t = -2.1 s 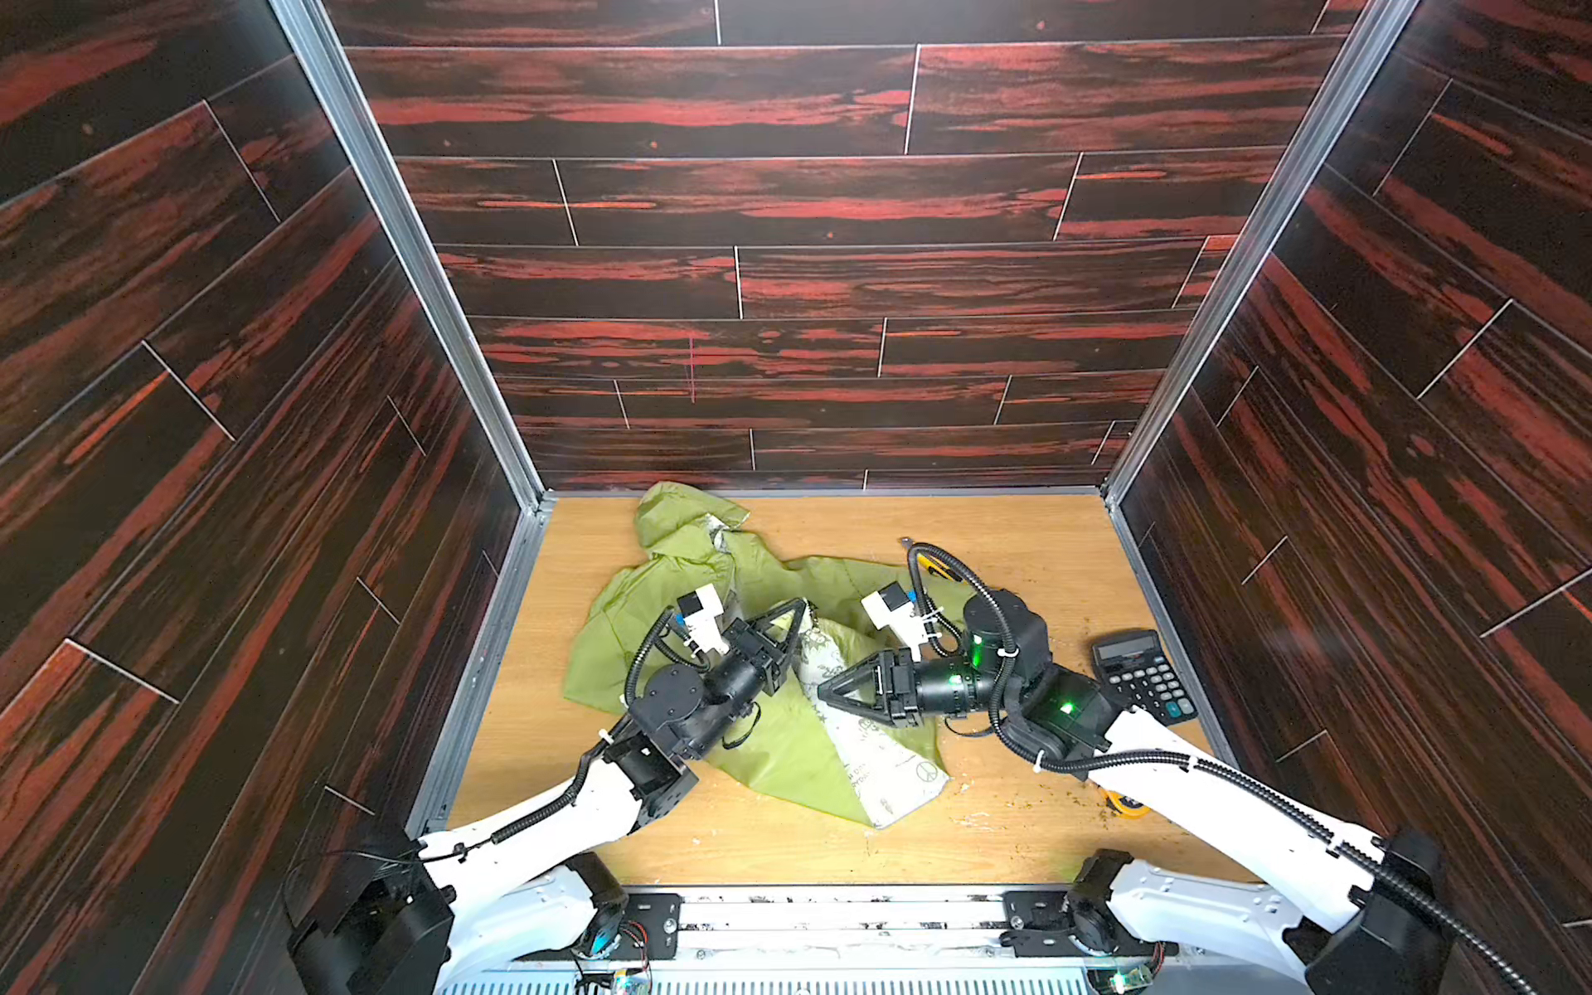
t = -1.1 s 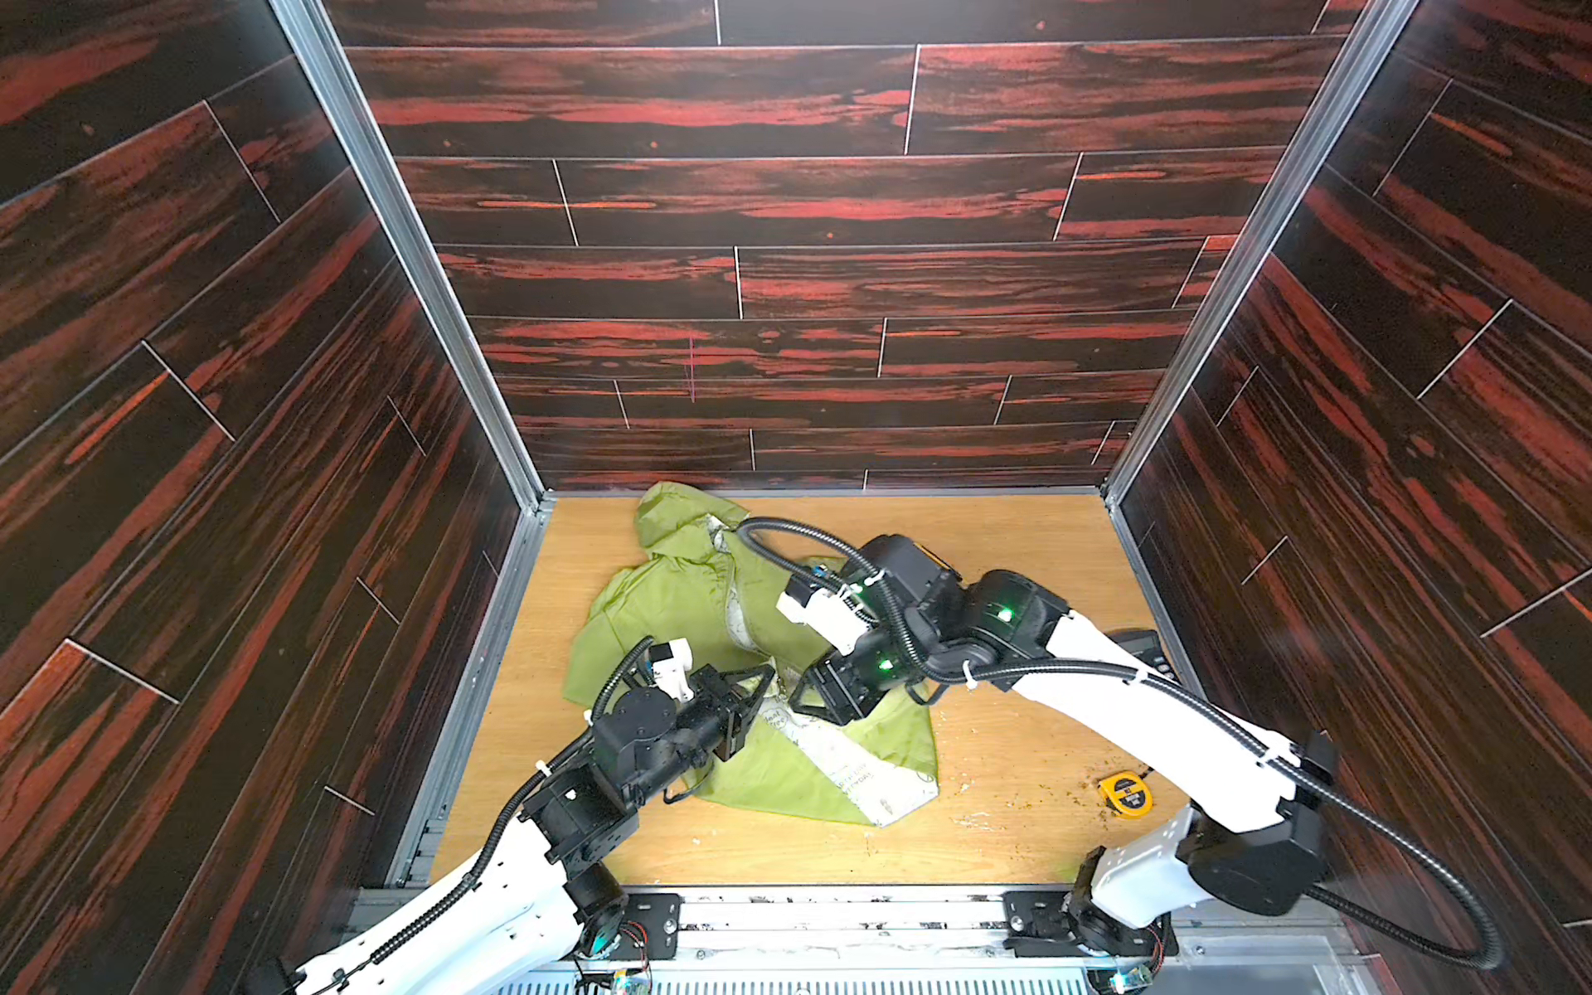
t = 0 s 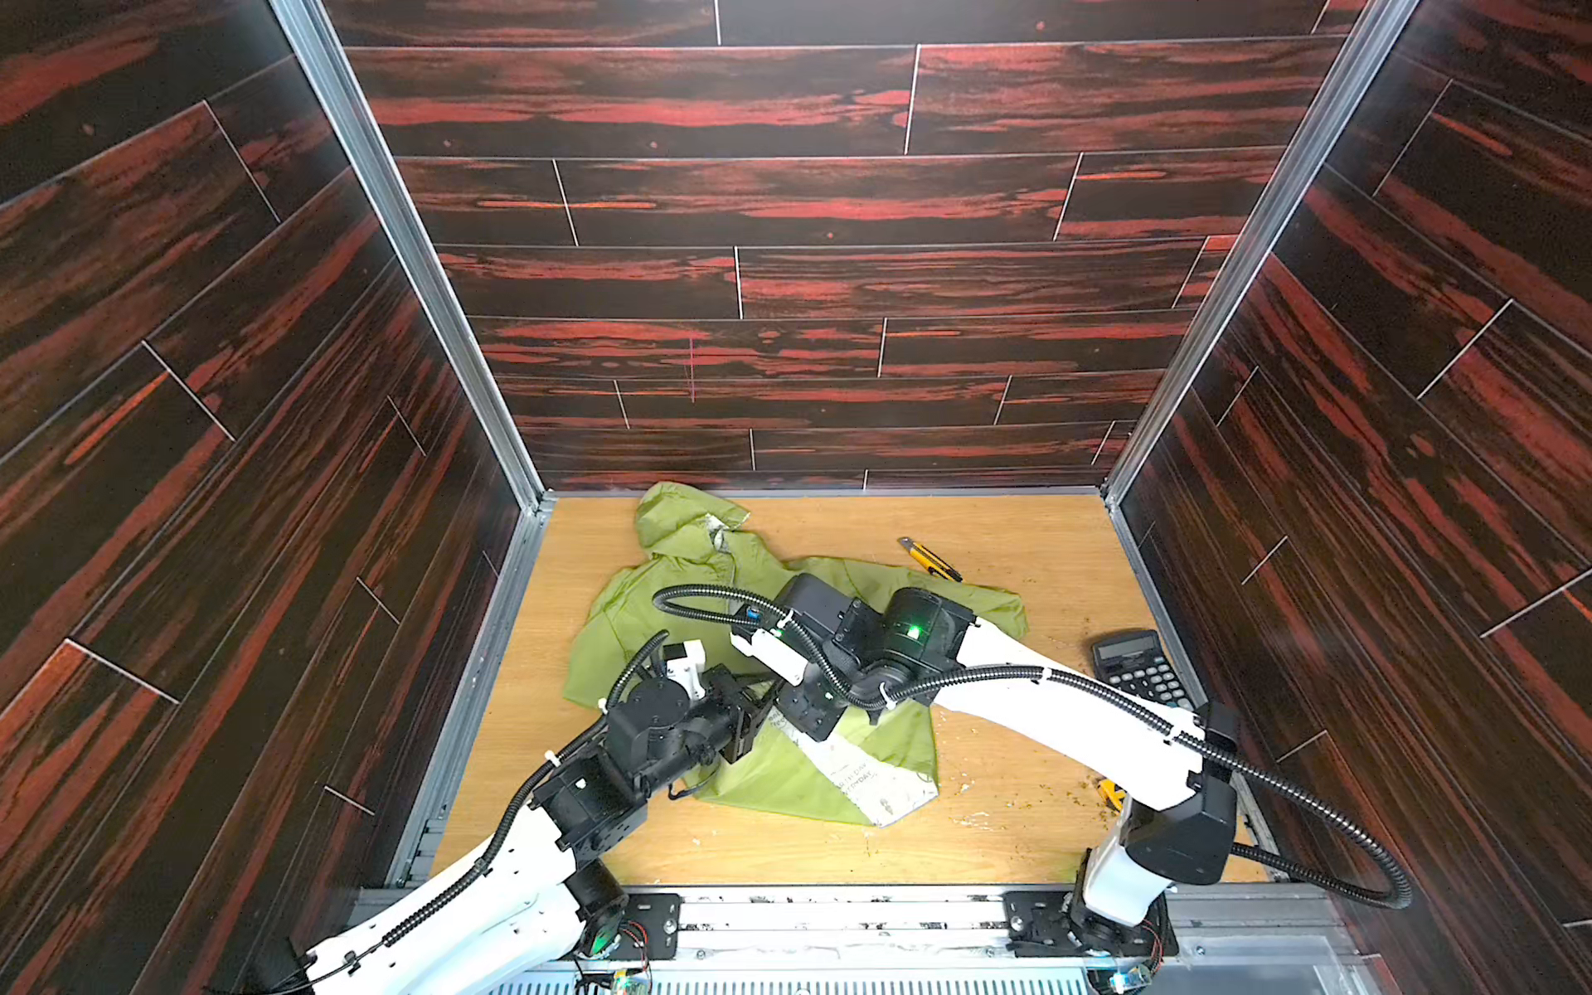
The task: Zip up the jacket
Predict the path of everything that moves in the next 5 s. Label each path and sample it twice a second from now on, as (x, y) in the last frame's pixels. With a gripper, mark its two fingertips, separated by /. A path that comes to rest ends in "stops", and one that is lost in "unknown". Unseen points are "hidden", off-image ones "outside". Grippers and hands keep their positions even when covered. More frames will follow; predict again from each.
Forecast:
robot's left gripper: (783, 678)/(783, 677) (783, 678)/(783, 677) (780, 678)/(780, 677) (781, 680)/(782, 678) (774, 692)/(778, 672) (752, 717)/(759, 693) (771, 719)/(786, 702) (777, 712)/(790, 700) (786, 708)/(795, 700) (783, 709)/(784, 708) (773, 718)/(782, 708)
robot's right gripper: (782, 711)/(794, 693) (787, 703)/(794, 693) (787, 700)/(792, 694) (794, 691)/(794, 690) (790, 694)/(790, 693) (786, 697)/(786, 696) (781, 694)/(781, 694) (772, 685)/(773, 685) (775, 683)/(775, 683) (776, 682)/(776, 682) (788, 659)/(788, 659)

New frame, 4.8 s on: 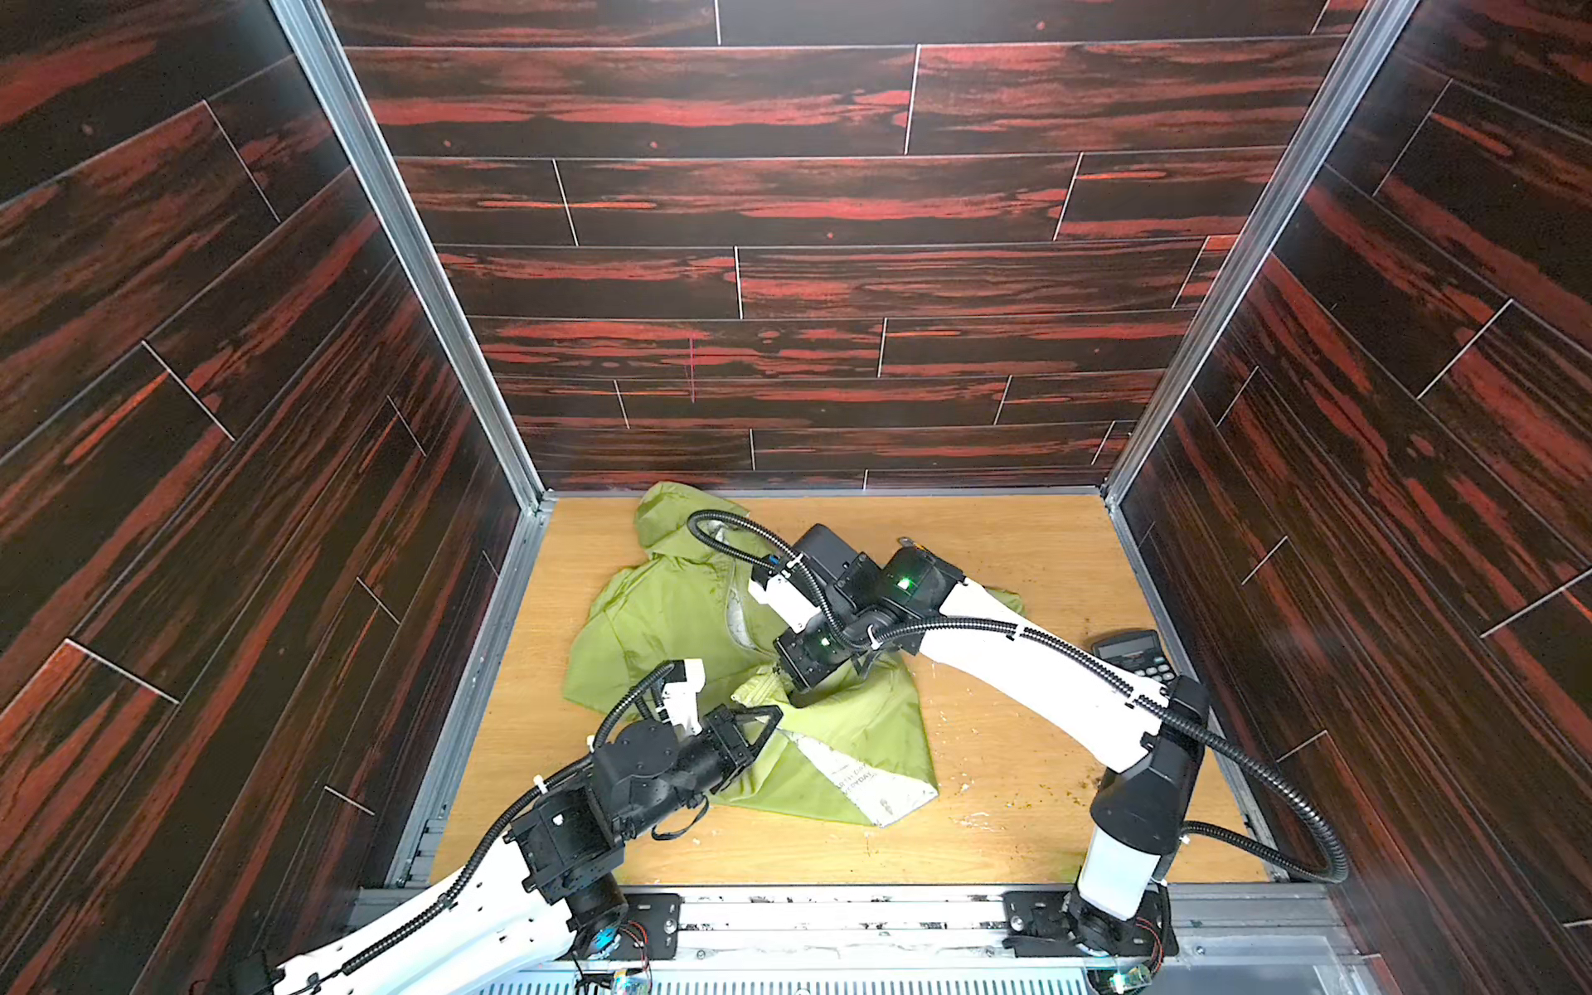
green hooded jacket: (774, 659) (774, 659) (774, 659) (774, 659) (774, 659) (769, 664) (764, 671) (762, 674) (759, 677) (781, 667) (821, 667)
robot's left gripper: (780, 715)/(780, 714) (770, 711)/(781, 696) (767, 697)/(771, 689) (767, 706)/(775, 690) (761, 700)/(761, 699) (736, 760)/(737, 759) (740, 815)/(741, 814) (735, 831)/(737, 830) (723, 822)/(724, 821) (698, 778)/(699, 776) (700, 703)/(701, 702)
robot's right gripper: (787, 663)/(787, 663) (789, 660)/(790, 660) (791, 673)/(791, 673) (785, 667)/(785, 667) (783, 669)/(785, 669) (812, 572)/(848, 565) (764, 585)/(799, 583) (786, 589)/(821, 590) (802, 602)/(803, 602) (840, 568)/(840, 568) (895, 585)/(896, 585)

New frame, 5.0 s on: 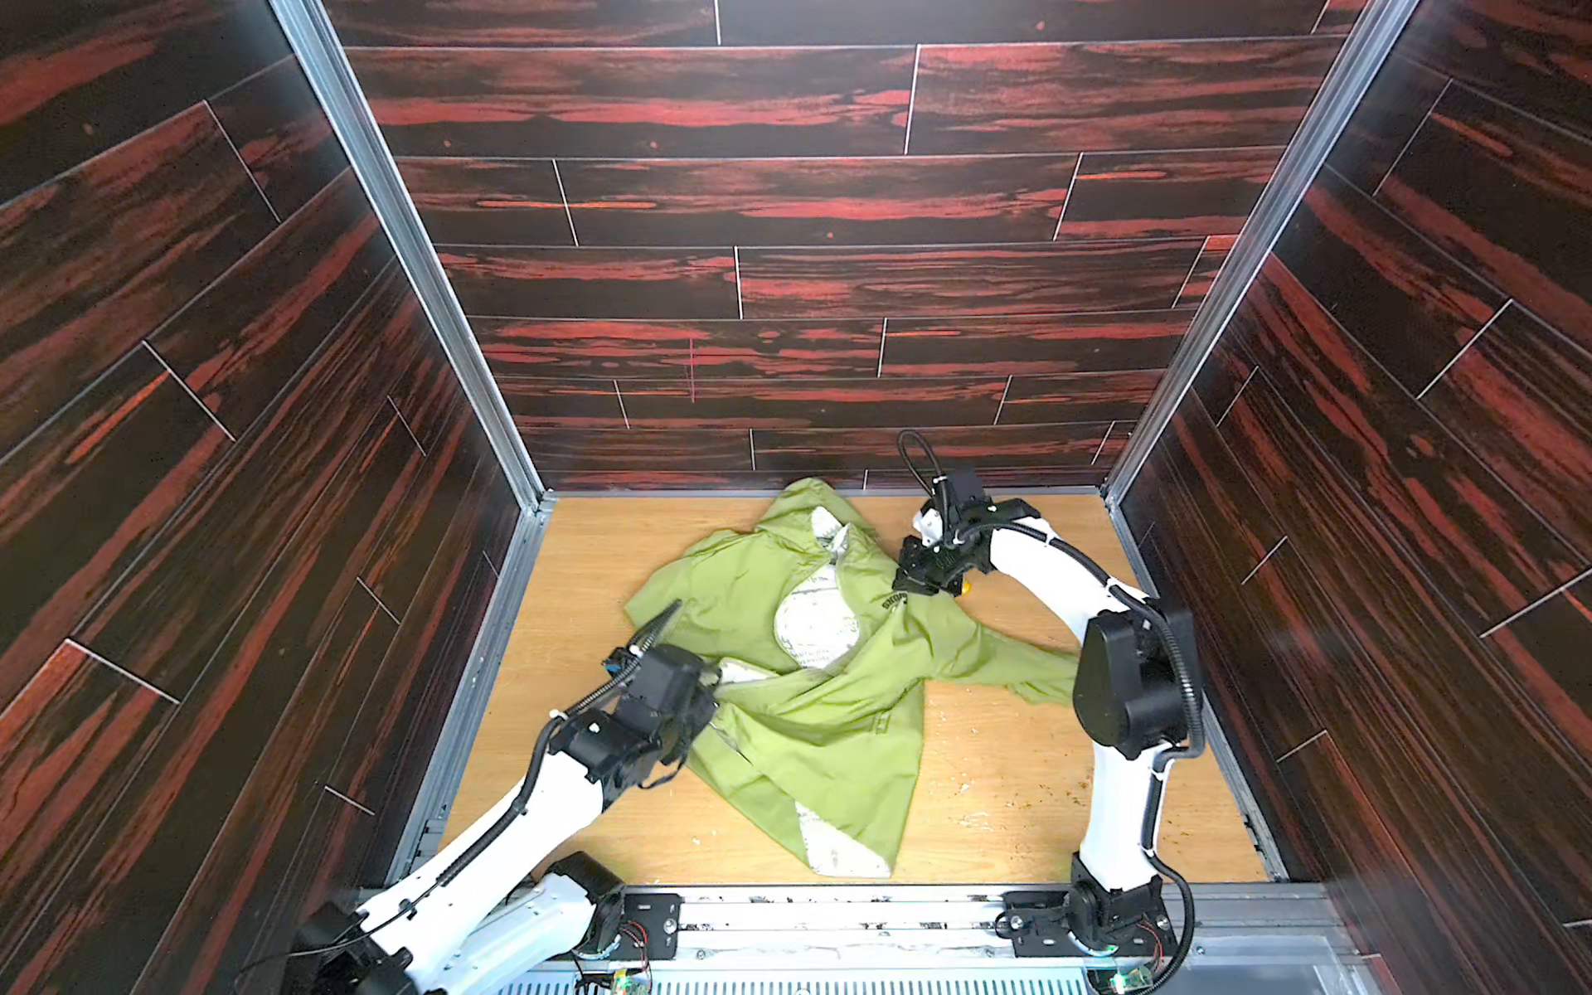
green hooded jacket: (821, 667) (797, 626) (776, 592) (794, 620) (808, 642) (808, 642) (808, 642) (810, 639) (833, 638) (836, 650) (836, 654)
robot's left gripper: (700, 703)/(701, 702) (646, 571)/(647, 570) (642, 508)/(644, 507) (662, 703)/(663, 702) (664, 731)/(666, 729) (667, 729)/(669, 728) (666, 730)/(667, 728) (638, 697)/(639, 696) (601, 637)/(602, 635) (612, 639)/(614, 637) (625, 645)/(627, 644)
robot's right gripper: (895, 585)/(896, 585) (876, 570)/(877, 571) (878, 560)/(879, 561) (907, 647)/(926, 659) (879, 568)/(905, 582) (862, 564)/(887, 577) (869, 567)/(869, 568) (907, 516)/(908, 516) (961, 487)/(961, 488) (947, 539)/(957, 545) (949, 586)/(975, 599)

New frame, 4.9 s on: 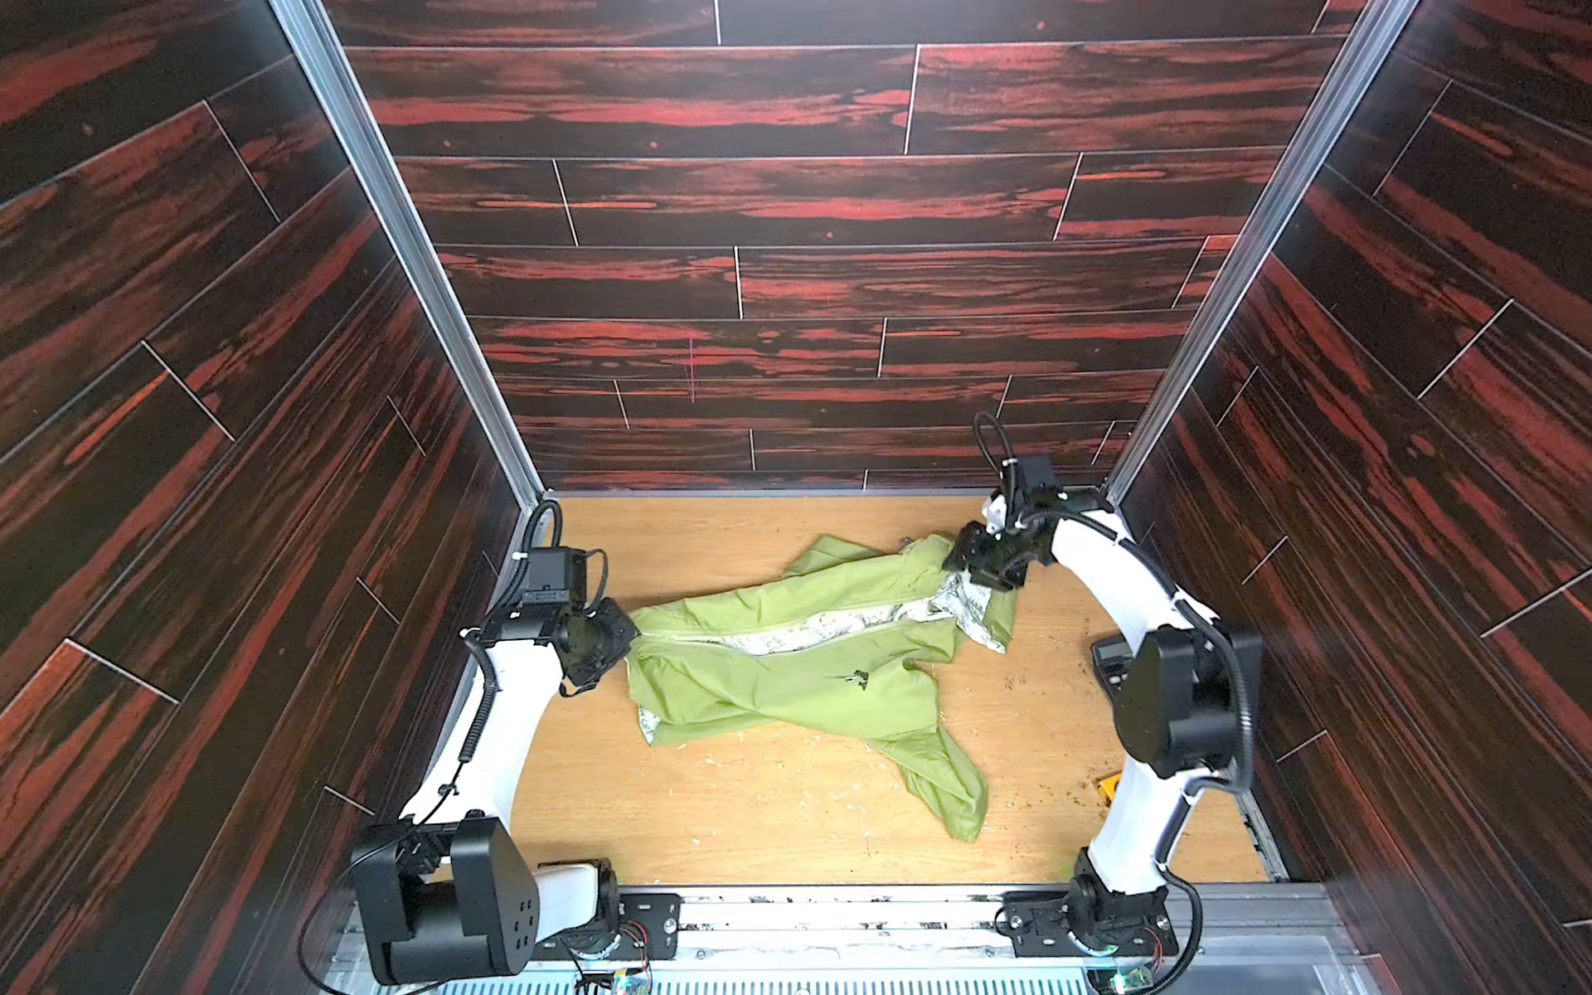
robot's left gripper: (624, 645)/(625, 644) (631, 649)/(633, 648) (635, 654)/(636, 653) (641, 653)/(643, 652) (659, 651)/(660, 650) (669, 653)/(671, 651) (658, 671)/(671, 656) (654, 675)/(666, 660) (655, 653)/(662, 644) (660, 646)/(664, 639) (678, 613)/(679, 611)
robot's right gripper: (946, 565)/(971, 578) (942, 606)/(966, 619) (944, 621)/(944, 621) (980, 587)/(981, 587) (988, 596)/(1003, 606) (946, 551)/(972, 567) (909, 561)/(936, 575) (908, 562)/(934, 577) (906, 564)/(931, 578) (904, 568)/(929, 582) (869, 560)/(891, 576)

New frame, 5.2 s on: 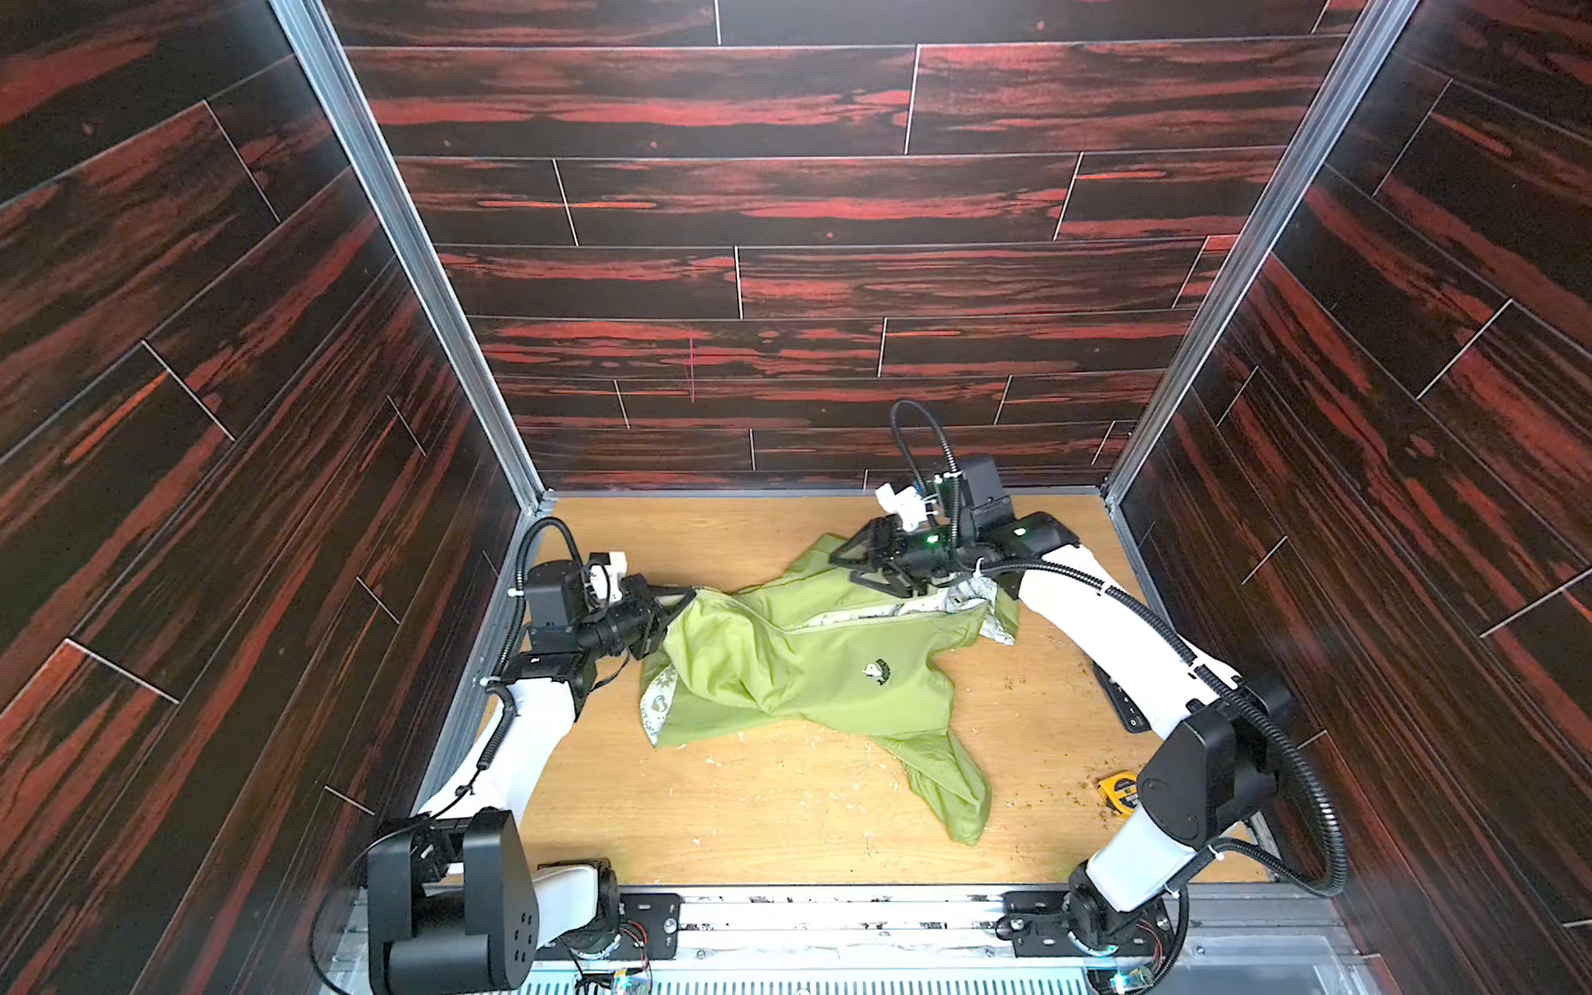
robot's left gripper: (692, 594)/(693, 593) (716, 585)/(716, 584) (728, 585)/(729, 583) (730, 581)/(730, 579) (732, 580)/(732, 578) (733, 584)/(733, 582) (732, 583)/(732, 581) (732, 587)/(732, 585) (732, 588)/(732, 587) (732, 595)/(732, 593) (727, 604)/(729, 591)
robot's right gripper: (831, 559)/(850, 576) (756, 555)/(774, 575) (729, 563)/(747, 585) (711, 564)/(726, 590) (701, 560)/(713, 585) (722, 569)/(728, 591) (735, 568)/(738, 586) (741, 567)/(742, 578) (743, 574)/(744, 575) (750, 583)/(750, 584) (755, 600)/(755, 600)

